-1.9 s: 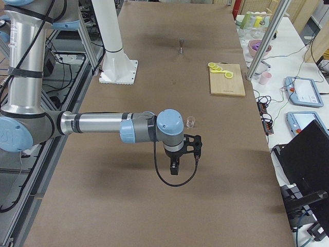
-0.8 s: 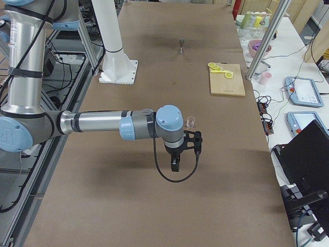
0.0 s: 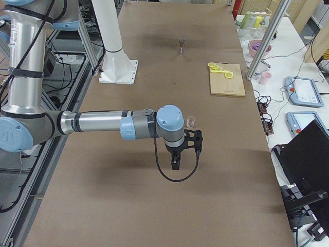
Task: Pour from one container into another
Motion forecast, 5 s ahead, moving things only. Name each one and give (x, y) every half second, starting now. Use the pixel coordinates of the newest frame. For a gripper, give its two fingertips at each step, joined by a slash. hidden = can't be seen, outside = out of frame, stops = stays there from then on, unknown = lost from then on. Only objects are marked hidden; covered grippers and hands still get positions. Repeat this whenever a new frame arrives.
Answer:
robot's left gripper: outside outside outside outside outside outside outside outside/(187, 2) (184, 3)/(186, 7) (181, 11)/(181, 15) (176, 20)/(177, 23)
robot's right gripper: (179, 148)/(178, 166) (180, 145)/(179, 164) (180, 141)/(180, 159) (183, 132)/(185, 151) (182, 120)/(187, 137) (182, 110)/(188, 126) (182, 108)/(189, 123) (184, 106)/(192, 121) (185, 111)/(195, 124) (188, 122)/(200, 133) (190, 124)/(202, 134)

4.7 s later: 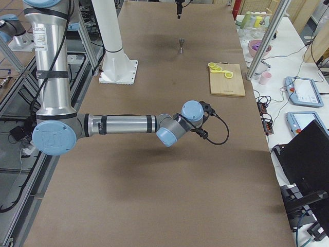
robot's left gripper: (179, 15)/(180, 18) (174, 22)/(175, 26) (171, 27)/(171, 31) (170, 30)/(170, 34) (172, 30)/(171, 34) (171, 34)/(169, 38) (165, 37)/(163, 42) (166, 35)/(163, 41) (169, 37)/(166, 42) (172, 38)/(170, 44) (174, 38)/(173, 44)
robot's right gripper: (189, 124)/(202, 135) (190, 123)/(203, 132) (189, 121)/(202, 130) (187, 121)/(200, 129) (185, 122)/(198, 129) (185, 119)/(198, 126) (182, 113)/(195, 118) (178, 117)/(192, 121) (182, 122)/(195, 127) (185, 121)/(197, 128) (186, 120)/(198, 127)

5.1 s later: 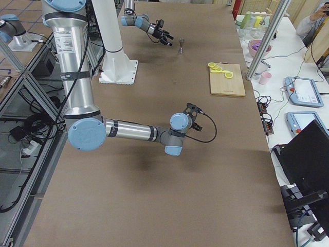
robot's left gripper: (174, 39)/(173, 45) (177, 40)/(177, 46) (180, 40)/(180, 46) (181, 42)/(181, 48) (182, 42)/(182, 48) (182, 43)/(183, 49) (183, 44)/(183, 50) (184, 44)/(184, 49) stops

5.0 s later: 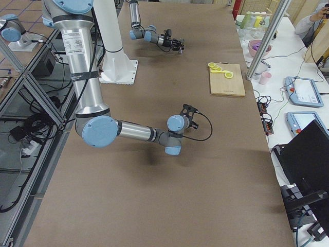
small clear glass cup: hidden hidden hidden hidden hidden hidden hidden (194, 76) (193, 73) (190, 67) (189, 64)
robot's left gripper: (185, 45)/(185, 49) (185, 46)/(185, 48) (185, 44)/(185, 45) (185, 45)/(185, 46) (187, 46)/(186, 47) (193, 48)/(191, 49) (196, 50)/(193, 51) (188, 55)/(185, 56) (183, 57)/(181, 57) stops
robot's right gripper: (187, 120)/(196, 124) (188, 119)/(195, 122) (189, 115)/(196, 118) (193, 106)/(200, 109) (195, 101)/(202, 104) (197, 94)/(204, 97) (195, 83)/(202, 86) (192, 75)/(200, 78) (190, 70)/(197, 72) (187, 65)/(194, 66) (186, 64)/(193, 65)

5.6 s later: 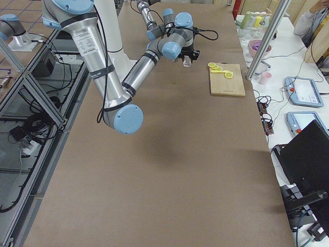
small clear glass cup: (187, 61) (186, 58) (184, 55) (183, 53) (183, 52) (183, 51) (182, 50) (182, 49) stops
robot's right gripper: (184, 61)/(192, 62) (182, 59)/(190, 59) (181, 57)/(188, 56) (180, 55)/(187, 54) (178, 54)/(185, 52) (179, 53)/(186, 52) (179, 53)/(187, 52) (179, 53)/(186, 51) stops

